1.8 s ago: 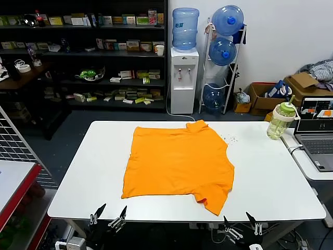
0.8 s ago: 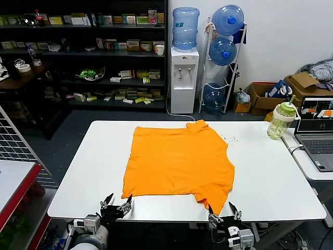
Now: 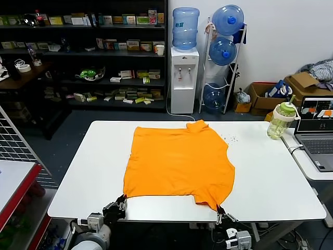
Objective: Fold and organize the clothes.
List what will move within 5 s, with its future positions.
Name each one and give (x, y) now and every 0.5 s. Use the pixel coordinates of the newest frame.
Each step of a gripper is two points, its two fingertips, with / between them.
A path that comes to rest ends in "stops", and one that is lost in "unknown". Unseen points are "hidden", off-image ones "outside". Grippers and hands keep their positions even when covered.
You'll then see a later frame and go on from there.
orange T-shirt: (181, 164) (184, 171) (183, 168) (183, 165) (182, 162) (182, 162) (182, 162) (182, 162) (181, 163) (181, 172) (182, 184)
robot's left gripper: (122, 194)/(126, 194) (118, 198)/(119, 198) (120, 197)/(122, 197) (123, 172)/(124, 172) (121, 164)/(125, 164) (115, 174)/(130, 174) (117, 181)/(135, 180) (120, 181)/(130, 181) (124, 182)/(126, 182) (119, 189)/(120, 189) (116, 205)/(121, 205)
robot's right gripper: (220, 205)/(218, 205) (230, 212)/(228, 212) (231, 197)/(229, 197) (226, 171)/(225, 171) (224, 160)/(216, 160) (239, 172)/(220, 175) (241, 185)/(224, 188) (238, 186)/(231, 188) (237, 186)/(235, 186) (245, 200)/(243, 200) (252, 211)/(244, 212)

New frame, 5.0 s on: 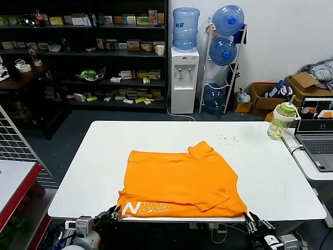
orange T-shirt: (182, 184) (182, 184) (182, 184) (182, 184) (182, 184) (182, 181) (181, 183) (181, 188) (182, 193) stops
robot's left gripper: (116, 205)/(121, 205) (112, 173)/(128, 173) (118, 150)/(134, 149) (124, 151)/(139, 151) (129, 151)/(137, 152) (133, 149)/(134, 149) (130, 152)/(131, 152) (128, 165)/(129, 165) (124, 179)/(131, 180) (116, 186)/(134, 187) (121, 191)/(132, 191)
robot's right gripper: (252, 211)/(244, 212) (252, 170)/(233, 172) (227, 147)/(210, 147) (218, 148)/(204, 148) (210, 150)/(205, 150) (208, 141)/(206, 142) (219, 148)/(217, 149) (227, 166)/(226, 166) (234, 177)/(226, 178) (243, 183)/(224, 186) (244, 185)/(225, 188)

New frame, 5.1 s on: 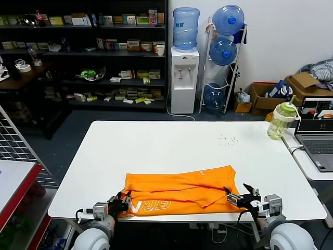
orange T-shirt: (182, 193) (179, 192) (144, 190) (121, 188) (130, 188) (137, 188) stops
robot's left gripper: (123, 191)/(131, 191) (125, 188)/(126, 188) (97, 180)/(99, 180) (60, 170)/(62, 170) (115, 175)/(117, 175) (149, 174)/(150, 174) (146, 174)/(154, 174) (106, 175)/(124, 175) (104, 180)/(122, 180) (103, 182)/(120, 183) (110, 184)/(117, 184)
robot's right gripper: (245, 186)/(225, 188) (244, 187)/(224, 190) (240, 185)/(220, 188) (236, 185)/(217, 187) (237, 189)/(218, 191) (236, 190)/(217, 192) stops

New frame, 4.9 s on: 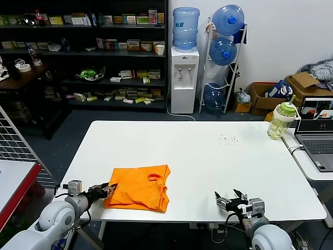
orange T-shirt: (138, 189) (137, 189) (120, 184) (101, 179) (82, 177) (101, 177) (143, 175) (177, 173) (182, 177) stops
robot's left gripper: (108, 183)/(118, 184) (113, 183)/(114, 183) (111, 175)/(112, 175) (81, 166)/(82, 166) (56, 160)/(57, 160) (95, 168)/(96, 169) (168, 163)/(170, 163) (199, 163)/(200, 163) (187, 154)/(198, 154) (131, 164)/(149, 165) (107, 171)/(128, 174)
robot's right gripper: (235, 191)/(216, 193) (235, 191)/(215, 193) (235, 187)/(216, 190) (241, 178)/(221, 181) (246, 175)/(226, 178) (250, 179)/(230, 181) (256, 187)/(235, 188) (258, 187)/(236, 188) (257, 174)/(237, 175) (262, 171)/(241, 174) (266, 177)/(243, 180)

